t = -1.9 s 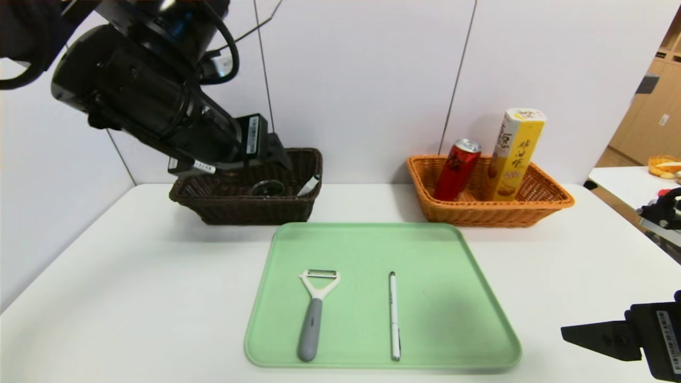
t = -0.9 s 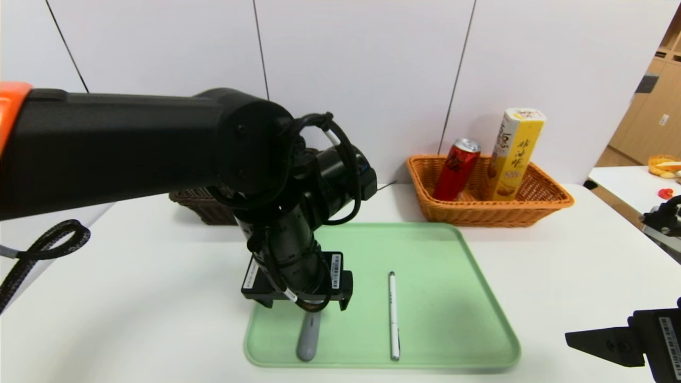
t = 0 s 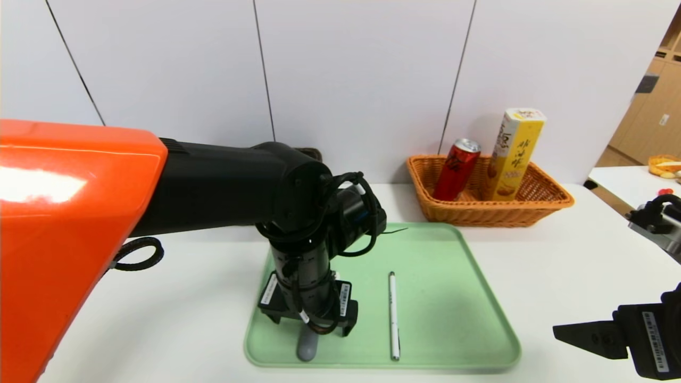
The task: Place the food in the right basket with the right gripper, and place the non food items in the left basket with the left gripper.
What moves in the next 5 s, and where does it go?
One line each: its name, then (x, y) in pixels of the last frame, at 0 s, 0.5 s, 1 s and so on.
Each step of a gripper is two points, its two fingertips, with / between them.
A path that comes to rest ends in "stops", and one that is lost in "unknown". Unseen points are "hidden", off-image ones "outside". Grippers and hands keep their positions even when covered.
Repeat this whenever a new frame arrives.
peeler with grey handle: (315, 313) (315, 313) (351, 265) (382, 155) (264, 109) (228, 145) (228, 172) (233, 195) (233, 197) hidden hidden
robot's left gripper: (280, 319)/(342, 330) (298, 324)/(329, 330) (324, 321)/(333, 322) (381, 189)/(391, 185) (267, 109)/(274, 104) (228, 158)/(234, 155) (229, 174)/(239, 169) (222, 165)/(250, 149) (304, 176)/(359, 159) (340, 263)/(411, 270) (354, 287)/(419, 301)
robot's right gripper: (572, 339)/(649, 332) (568, 340)/(645, 333) (569, 341)/(646, 334) (570, 344)/(647, 336) (569, 344)/(646, 336) (570, 343)/(647, 335) (571, 344)/(648, 336) (571, 345)/(648, 337) (570, 346)/(647, 337) (571, 348)/(647, 339) (585, 373)/(659, 359)

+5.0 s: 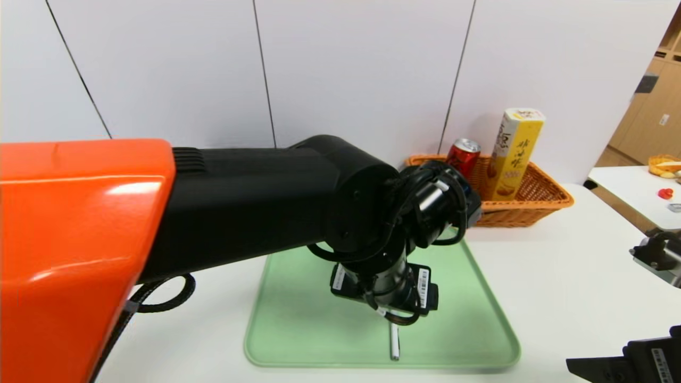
white pen: (394, 315) (394, 315) (394, 315) (398, 297) (404, 276) (388, 203) (285, 167) (215, 155) (220, 173) (224, 192) (226, 198)
robot's left gripper: (354, 287)/(419, 301) (360, 297)/(421, 312) (360, 300)/(419, 315) (372, 305)/(401, 313) (392, 313)/(394, 313) (400, 210)/(401, 210) (255, 132)/(257, 132) (214, 150)/(215, 149) (209, 165)/(221, 158) (190, 145)/(220, 127) (138, 140)/(193, 127)
robot's right gripper: (585, 373)/(659, 359) (589, 380)/(661, 365) outside/(666, 373) outside/(669, 375) outside/(672, 377) outside/(675, 381) outside/(675, 379) outside/(675, 379) outside/(677, 378) (598, 372)/(666, 353) (510, 261)/(552, 225)

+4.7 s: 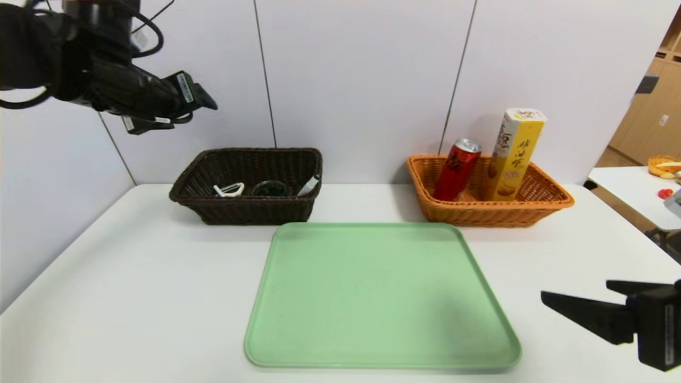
robot's left gripper: (176, 127)/(213, 109) (97, 151)/(160, 138) outside outside outside outside outside outside stops
robot's right gripper: (566, 316)/(632, 303) (512, 242)/(549, 205) (637, 213)/outside outside outside outside outside outside stops

